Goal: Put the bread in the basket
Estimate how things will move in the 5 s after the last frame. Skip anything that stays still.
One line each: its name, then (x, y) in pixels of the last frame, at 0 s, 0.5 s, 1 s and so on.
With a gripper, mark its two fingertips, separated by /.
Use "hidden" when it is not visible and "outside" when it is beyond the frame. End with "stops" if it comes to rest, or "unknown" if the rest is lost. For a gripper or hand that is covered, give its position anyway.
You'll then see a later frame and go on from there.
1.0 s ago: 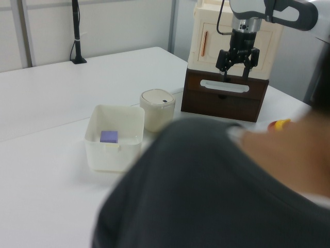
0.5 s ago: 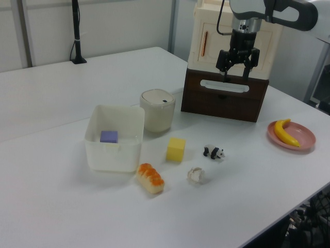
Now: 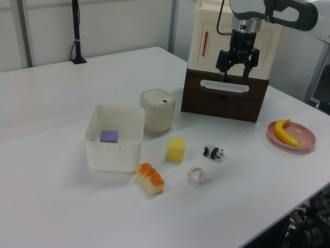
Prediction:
orange-topped bread loaf: (151, 179) (151, 179) (151, 179) (151, 179) (151, 179) (151, 179) (151, 179) (151, 179) (153, 179) (159, 181) (160, 181)
gripper: (244, 79)/(224, 82) (241, 83)/(221, 86) (236, 91)/(218, 95) (213, 113)/(194, 120) (184, 148)/(164, 158) (177, 179)/(155, 191) (172, 180)/(151, 192) (159, 179)/(142, 188) (164, 172)/(164, 172) (164, 148)/(160, 151) (170, 163)/(154, 178)

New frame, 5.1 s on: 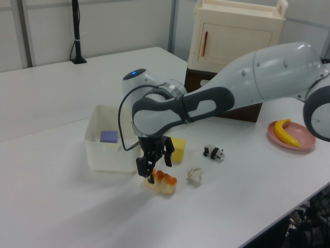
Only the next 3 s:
orange-topped bread loaf: (160, 181) (159, 181) (157, 160) (139, 116) (121, 127) hidden hidden
gripper: (169, 167)/(153, 182) (163, 181)/(155, 189) (158, 158)/(155, 160) (139, 111)/(136, 111) (131, 114)/(118, 111) (160, 105)/(134, 106) (215, 84)/(193, 87)

